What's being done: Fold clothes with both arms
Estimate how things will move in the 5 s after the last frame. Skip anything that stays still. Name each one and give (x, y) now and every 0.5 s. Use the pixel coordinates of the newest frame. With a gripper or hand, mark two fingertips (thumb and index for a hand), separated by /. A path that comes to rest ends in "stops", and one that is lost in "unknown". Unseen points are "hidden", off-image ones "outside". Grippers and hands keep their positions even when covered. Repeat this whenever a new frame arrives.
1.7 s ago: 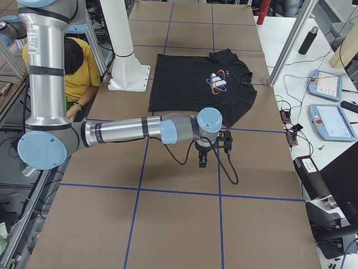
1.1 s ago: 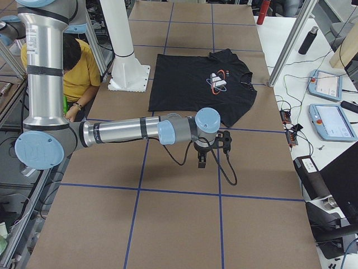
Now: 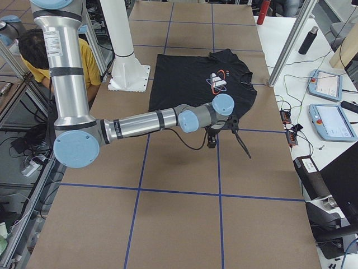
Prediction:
hand on the left: outside outside (55, 93)/(51, 101) (52, 95)/(49, 102) (49, 97)/(48, 104) (50, 98)/(51, 103) (51, 100)/(53, 104) (54, 101)/(55, 107) (55, 99)/(56, 106) (56, 97)/(55, 103) (56, 96)/(55, 103)
hand on the right: outside outside (65, 113)/(67, 122) (58, 107)/(59, 114) (53, 102)/(52, 108) (54, 102)/(53, 107) (55, 102)/(54, 107) (56, 105)/(53, 110) (55, 104)/(53, 109) stops
robot's right gripper: (207, 128)/(209, 145) (232, 114)/(232, 128) (235, 119)/(235, 132) (231, 120)/(232, 132) (230, 121)/(230, 132) (229, 122)/(229, 133) (227, 125)/(227, 128) (227, 119)/(227, 119) (226, 97)/(226, 97) (227, 86)/(227, 86) (228, 84)/(227, 86)

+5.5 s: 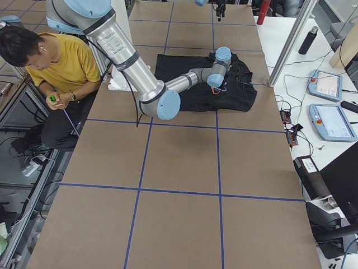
robot's left gripper: (222, 19)/(219, 23) (227, 34)/(223, 38) (226, 43)/(225, 45) (226, 46)/(225, 48) (227, 47)/(225, 49) (226, 49)/(225, 51) (226, 50)/(226, 51) (228, 48)/(228, 48) (227, 52)/(227, 52) (227, 62)/(227, 62) (226, 60)/(227, 61)
robot's right gripper: (224, 77)/(222, 87) (219, 79)/(216, 91) (217, 81)/(214, 93) (217, 82)/(214, 95) (217, 83)/(214, 95) (216, 83)/(213, 96) (216, 84)/(213, 96) (216, 83)/(213, 96) (215, 86)/(211, 98) (214, 88)/(211, 100) (212, 86)/(208, 98)

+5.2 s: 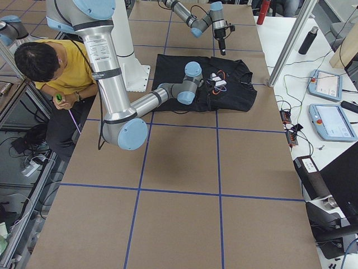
hand on the left: (63, 96)/(60, 102) (64, 96)/(62, 102) (65, 95)/(63, 101) (64, 94)/(63, 100) (64, 92)/(63, 98) (65, 91)/(64, 97) (66, 89)/(64, 96) stops
hand on the right: (60, 103)/(59, 108) (61, 103)/(60, 108) (62, 103)/(61, 108) (62, 101)/(60, 105) (62, 99)/(60, 103) (63, 98)/(60, 102) (63, 97)/(61, 101) stops
robot's left gripper: (222, 55)/(223, 57) (213, 49)/(214, 50) (210, 50)/(211, 51) (208, 50)/(210, 51) (208, 50)/(210, 51) (208, 50)/(210, 51) (208, 51)/(210, 51) (208, 50)/(210, 51) (208, 50)/(210, 51) (208, 50)/(210, 51) (202, 51)/(204, 51)
robot's right gripper: (202, 88)/(197, 100) (175, 98)/(170, 110) (162, 102)/(156, 114) (158, 103)/(152, 114) (156, 105)/(153, 112) (152, 109)/(152, 109) (150, 108)/(150, 108) (151, 105)/(148, 110) (149, 104)/(146, 111) (149, 106)/(147, 110) (148, 106)/(147, 107)

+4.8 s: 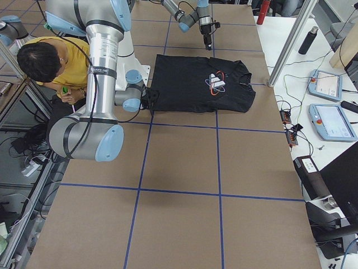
green-handled stick: (72, 107) (74, 106) (74, 107) (74, 109) (74, 110) (73, 110) (74, 112) (76, 115) (77, 115) hidden hidden
hand on the left: (67, 89)/(65, 95) (69, 88)/(67, 94) (69, 90)/(67, 96) (68, 91)/(66, 97) (63, 86)/(61, 92) (59, 82)/(56, 87) (55, 78)/(53, 83) (57, 77)/(55, 82) stops
hand on the right: (64, 96)/(63, 101) (67, 95)/(66, 100) (67, 97)/(65, 102) (66, 99)/(64, 104) (66, 99)/(65, 104) (66, 98)/(65, 104) (66, 99)/(65, 104) (68, 101)/(67, 107) outside outside outside
robot's left gripper: (207, 51)/(209, 51) (189, 49)/(191, 50) (170, 52)/(174, 56) (161, 49)/(164, 54) (157, 51)/(159, 55) (155, 54)/(158, 58) (156, 56)/(157, 57) (155, 54)/(156, 54) (153, 45)/(153, 45) (158, 36)/(158, 36) (170, 35)/(170, 36)
robot's right gripper: (148, 107)/(148, 107) (146, 106)/(146, 106) (145, 106)/(145, 106) (145, 106)/(145, 107) (145, 107)/(145, 107) (145, 107)/(145, 107) (145, 106)/(145, 107) (145, 106)/(145, 106) (142, 102)/(142, 102) (147, 97)/(147, 98) (167, 91)/(167, 91)

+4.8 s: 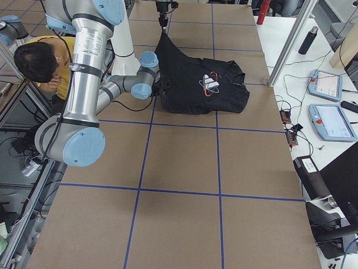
black printed T-shirt: (199, 81) (206, 83) (212, 84) (216, 84) (218, 84) stops
robot's left gripper: (164, 34)/(164, 34) (184, 38)/(184, 38) (200, 40)/(200, 40) (212, 38)/(212, 38) (225, 43)/(225, 43) (229, 49)/(230, 50) stops
robot's right gripper: (158, 94)/(158, 94) (182, 91)/(182, 91) (201, 98)/(200, 99) (215, 99)/(215, 100) (228, 100)/(228, 100) (233, 104)/(233, 104) (237, 97)/(232, 104) (217, 96)/(210, 105) (203, 102)/(196, 111) (197, 106)/(190, 115) (194, 107)/(189, 114)

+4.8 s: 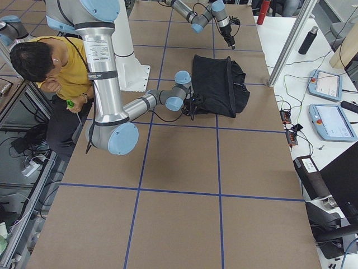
black printed T-shirt: (219, 86) (219, 86) (215, 87) (211, 89) (205, 90) (197, 90) (191, 91) (191, 91) (191, 91) (193, 90) (200, 85)
hand on the left: (58, 81)/(57, 85) (56, 81)/(56, 85) (56, 83)/(56, 86) (56, 85)/(57, 88) (60, 89)/(60, 93) (64, 93)/(63, 99) (68, 97)/(66, 103) (68, 95)/(66, 102) stops
robot's left gripper: (229, 47)/(233, 50) (229, 47)/(233, 49) (229, 47)/(233, 49) (229, 46)/(233, 48) (228, 44)/(231, 46) (219, 39)/(222, 41) (208, 45)/(211, 47) (199, 54)/(202, 57) (197, 57)/(200, 60) (198, 60)/(198, 60) (208, 54)/(208, 54)
robot's right gripper: (195, 107)/(189, 115) (192, 110)/(190, 112) (191, 110)/(191, 110) (183, 103)/(183, 103) (158, 92)/(158, 92) (145, 83)/(140, 87) (159, 79)/(148, 88) (165, 80)/(155, 90) (166, 80)/(156, 90) (167, 79)/(157, 89) (169, 80)/(159, 89)

